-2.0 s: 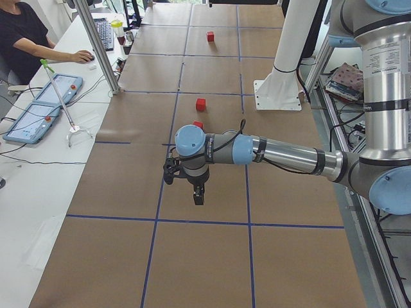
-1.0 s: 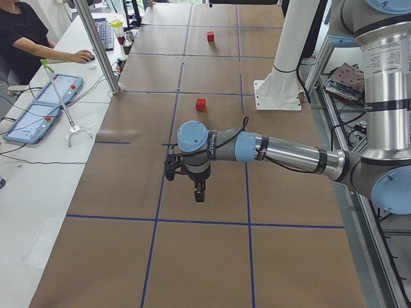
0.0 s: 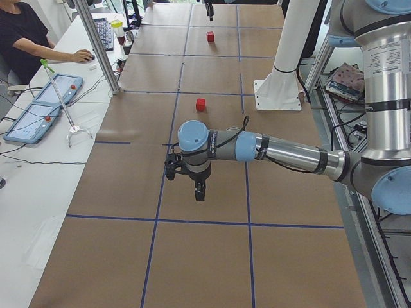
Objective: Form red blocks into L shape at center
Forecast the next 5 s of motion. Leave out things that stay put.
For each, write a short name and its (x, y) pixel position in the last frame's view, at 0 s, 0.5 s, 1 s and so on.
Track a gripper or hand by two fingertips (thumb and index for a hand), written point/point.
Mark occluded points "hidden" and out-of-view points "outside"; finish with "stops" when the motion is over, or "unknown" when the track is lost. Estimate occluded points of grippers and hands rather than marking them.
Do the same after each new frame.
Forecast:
red block: (211, 37) (211, 37) (211, 37) (210, 36) (209, 36) (207, 52) (210, 69) (211, 79) (209, 84) (207, 89) (208, 91)
robot's right gripper: (212, 22)/(210, 18) (213, 32)/(211, 26) (214, 35)/(212, 30) (214, 38)/(211, 33) (211, 39)/(210, 36) (207, 53)/(207, 50) (212, 74)/(213, 70) (211, 87)/(211, 83) (209, 91)/(210, 86) (208, 93)/(209, 88) (208, 94)/(209, 89)

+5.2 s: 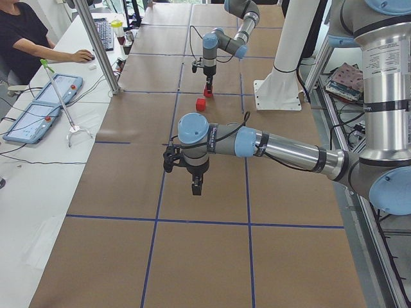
red block: (201, 105) hidden hidden (201, 105) (201, 105) (201, 105) (201, 105) (201, 105) (201, 105) (198, 100) (195, 95)
hand on the left: (89, 54)/(94, 57) (89, 54)/(94, 57) (89, 54)/(94, 57) (89, 54)/(94, 57) (88, 54)/(94, 57) (88, 54)/(93, 58) (87, 54)/(92, 58) (85, 52)/(90, 56) (83, 51)/(88, 54) (39, 24)/(38, 22) (9, 6)/(6, 1)
robot's left gripper: (198, 192)/(201, 170) (193, 177)/(197, 157) (194, 137)/(202, 122) (206, 109)/(211, 96) (206, 106)/(210, 94) (201, 108)/(203, 97) (197, 108)/(200, 97) (196, 108)/(198, 97) (197, 109)/(199, 99) (198, 107)/(199, 100) (190, 97)/(191, 92)
robot's right gripper: (208, 94)/(209, 89) (206, 90)/(207, 82) (203, 67)/(205, 62) (202, 54)/(205, 50) stops

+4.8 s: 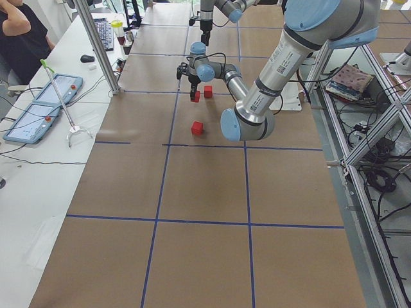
hand on the left: (9, 6)/(4, 1) (10, 6)/(9, 1) (11, 6)/(14, 1) (8, 7)/(7, 2) (6, 8)/(3, 2) outside outside outside outside outside outside
robot's left gripper: (193, 100)/(194, 94) (190, 95)/(190, 89) (193, 93)/(193, 88) (196, 94)/(196, 88) (196, 94)/(197, 89) (197, 94)/(197, 89) (199, 94)/(199, 89) (199, 95)/(199, 88) (198, 92)/(198, 82) (189, 104)/(193, 93) (191, 124)/(195, 112)

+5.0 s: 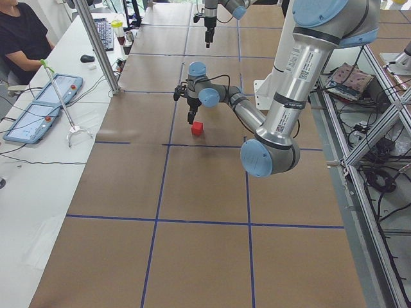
red block: (197, 128) (197, 128) (197, 128) (197, 128) (195, 124) (193, 120) (191, 111) (194, 105) (197, 100) (198, 97) (198, 96)
robot's left gripper: (191, 124)/(195, 112) (196, 126)/(199, 115) (196, 130)/(199, 118) (195, 131)/(198, 120) (195, 132)/(198, 122) (192, 126)/(194, 119) (190, 115)/(190, 108) (199, 106)/(194, 100) (203, 102)/(195, 98) stops

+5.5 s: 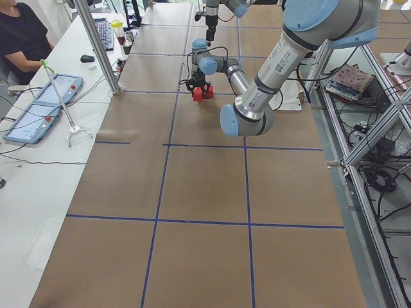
robot's left gripper: (202, 97)/(194, 97) (202, 96)/(194, 96) (203, 97)/(195, 96) (205, 97)/(197, 96) (205, 97)/(197, 97) (205, 98)/(196, 97) (207, 96)/(193, 95) (211, 90)/(197, 86) (211, 93)/(201, 84) (203, 118)/(199, 104) (193, 138)/(195, 122)
robot's right gripper: (209, 48)/(213, 42) (209, 47)/(212, 42) (209, 47)/(212, 42) (209, 47)/(212, 42) (209, 47)/(212, 42) (209, 47)/(212, 42) (209, 47)/(212, 42) (209, 45)/(212, 41) (204, 39)/(208, 34) (202, 25)/(204, 20) (204, 11)/(205, 5)

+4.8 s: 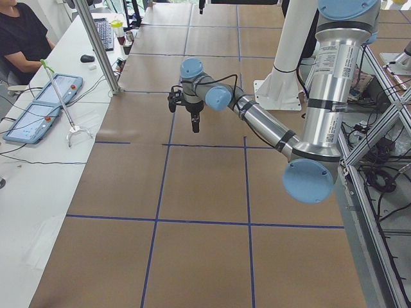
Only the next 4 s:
robot's left gripper: (196, 132)/(196, 117) (189, 152)/(193, 134) (180, 191)/(188, 171) (184, 206)/(189, 184) (185, 210)/(189, 188) (191, 216)/(194, 194) (191, 216)/(195, 194) (189, 214)/(194, 192) (197, 219)/(201, 197)
robot's right gripper: (203, 15)/(204, 9) (206, 4)/outside (209, 0)/outside (213, 1)/outside (213, 2)/outside stops

